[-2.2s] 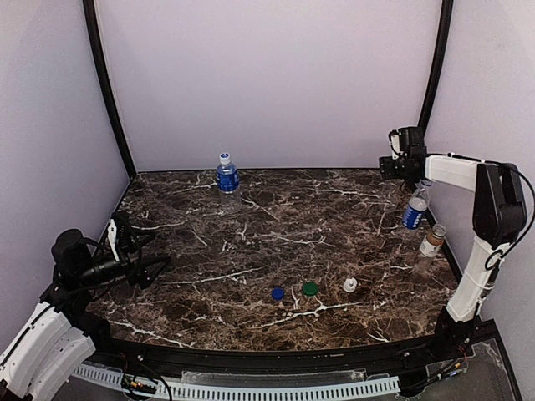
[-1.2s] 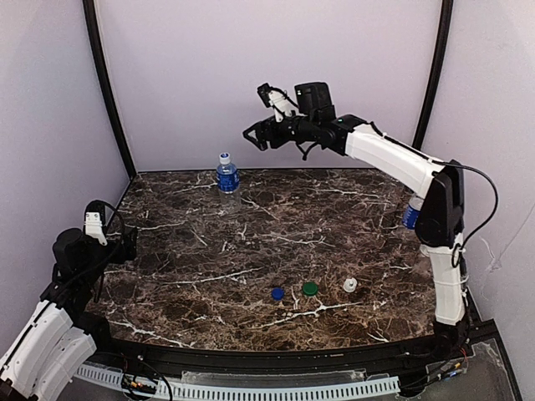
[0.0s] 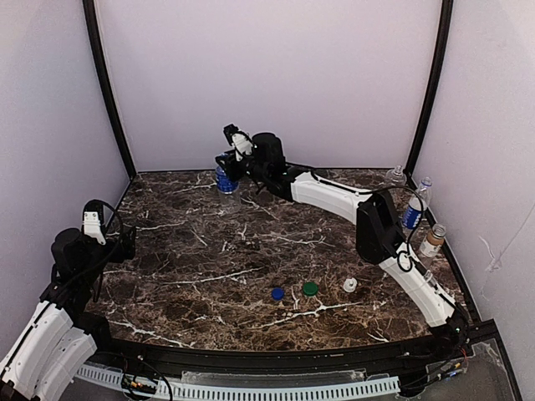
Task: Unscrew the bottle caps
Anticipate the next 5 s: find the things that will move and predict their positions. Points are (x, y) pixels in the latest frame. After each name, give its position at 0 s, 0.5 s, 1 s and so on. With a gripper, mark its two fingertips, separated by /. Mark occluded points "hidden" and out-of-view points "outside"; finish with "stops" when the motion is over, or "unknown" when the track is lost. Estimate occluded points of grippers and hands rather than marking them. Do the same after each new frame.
clear Pocari Sweat bottle with blue label: (228, 185) (219, 184) (189, 198) (159, 225) (149, 219) (140, 205) (138, 198) (138, 198) (136, 197) (137, 204) (144, 228)
white bottle cap with blue top: (225, 157) (219, 151) (191, 155) (160, 177) (161, 182) (170, 193) (175, 202) (176, 204) (176, 202) (176, 208) (180, 229)
robot's left gripper: (104, 227)/(134, 227) (118, 222)/(143, 228) (156, 226)/(168, 249) (160, 220)/(167, 238) (161, 222)/(166, 237) (137, 196)/(145, 213) (136, 188)/(139, 202) (135, 186)/(139, 200) (135, 185)/(139, 200) (136, 191)/(139, 205) (144, 220)/(147, 238)
robot's right gripper: (217, 161)/(224, 156) (220, 161)/(226, 157) (163, 160)/(169, 155) (147, 180)/(153, 175) (147, 189)/(159, 180) (174, 185)/(193, 177) (174, 199)/(187, 199) (171, 203)/(183, 205) (174, 207)/(180, 208) (174, 214)/(179, 212) (177, 237)/(178, 224)

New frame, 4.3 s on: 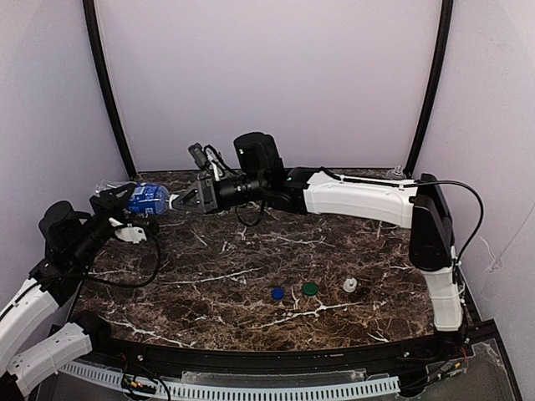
clear Pocari Sweat bottle with blue label: (135, 196) (142, 220) (149, 244) (152, 244) (146, 223) (135, 199) (134, 199) (134, 199) (142, 229) (150, 252) (150, 246)
white bottle cap with blue top: (175, 201) (178, 222) (182, 243) (183, 239) (178, 215) (172, 196) (171, 197) (171, 198) (178, 227) (187, 254) (186, 244)
robot's left gripper: (134, 185)/(138, 199) (140, 211)/(144, 228) (151, 235)/(153, 254) (154, 243)/(155, 262) (143, 212)/(149, 229) (131, 188)/(137, 202) (130, 184)/(136, 198) (130, 183)/(136, 197) (146, 215)/(150, 232) (153, 240)/(154, 257) (151, 235)/(153, 251)
robot's right gripper: (174, 207)/(178, 207) (174, 229)/(178, 219) (183, 251)/(179, 237) (189, 261)/(174, 234) (178, 251)/(184, 199) (174, 191)/(194, 194) (166, 198)/(177, 204) (169, 198)/(173, 200) (180, 240)/(181, 226) (190, 257)/(183, 252) (194, 243)/(175, 216)

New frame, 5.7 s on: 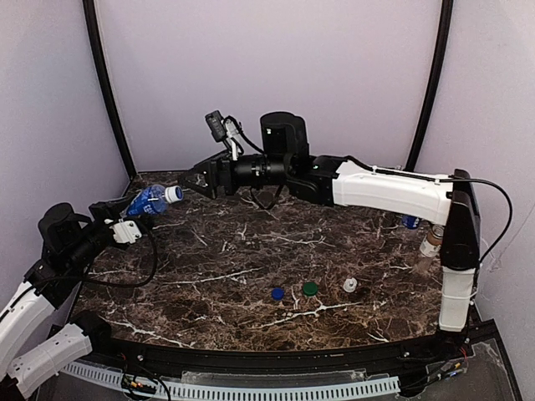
clear Pocari Sweat bottle with blue label: (142, 205) (142, 206) (142, 207) (145, 225) (151, 250) (155, 266) (151, 255) (133, 218) (129, 218) (134, 220) (143, 222)
white bottle cap with blue top: (174, 194) (176, 198) (176, 199) (180, 220) (186, 249) (193, 259) (207, 227) (226, 224) (233, 278) (238, 292) (240, 291)
robot's left gripper: (135, 195)/(141, 208) (136, 196)/(142, 209) (137, 197)/(143, 209) (140, 205)/(145, 218) (156, 248)/(157, 263) (158, 256)/(157, 270) (154, 253)/(155, 267) (132, 216)/(141, 221) (130, 222)/(139, 224) (134, 221)/(142, 223) (147, 220)/(152, 231)
robot's right gripper: (178, 183)/(193, 172) (173, 190)/(187, 193) (172, 201)/(181, 204) (174, 213)/(179, 210) (191, 266)/(186, 255) (195, 267)/(186, 263) (200, 237)/(194, 227) (216, 231)/(221, 221) (235, 299)/(241, 292) (225, 306)/(247, 280) (176, 214)/(195, 180)

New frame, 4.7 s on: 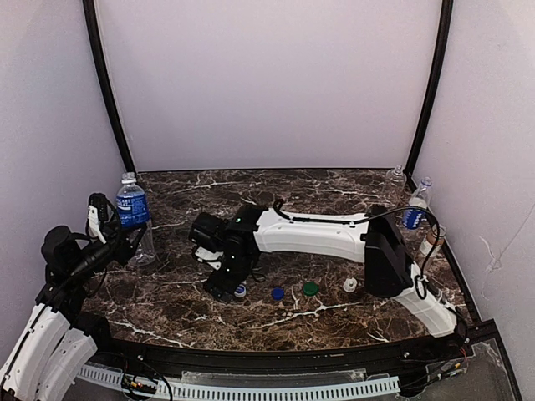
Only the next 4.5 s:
clear Pocari Sweat bottle with blue label: (135, 220) (145, 224) (147, 230) (149, 231) (161, 235) (270, 213) (342, 213) (351, 208) stops
robot's left gripper: (137, 221)/(145, 224) (150, 223)/(154, 238) (154, 227)/(156, 243) (154, 226)/(157, 243) (152, 219)/(158, 248) (149, 219)/(160, 251) (148, 227)/(163, 251) (146, 227)/(163, 250) (146, 228)/(163, 250) (130, 221)/(154, 236)
robot's right gripper: (217, 299)/(238, 273) (158, 162)/(178, 129) (137, 190)/(147, 172) (139, 201)/(145, 187) (145, 199)/(149, 191) (257, 177)/(265, 172) (340, 186)/(349, 185) (351, 177)/(360, 177) (343, 174)/(374, 171) (395, 162)/(428, 166)

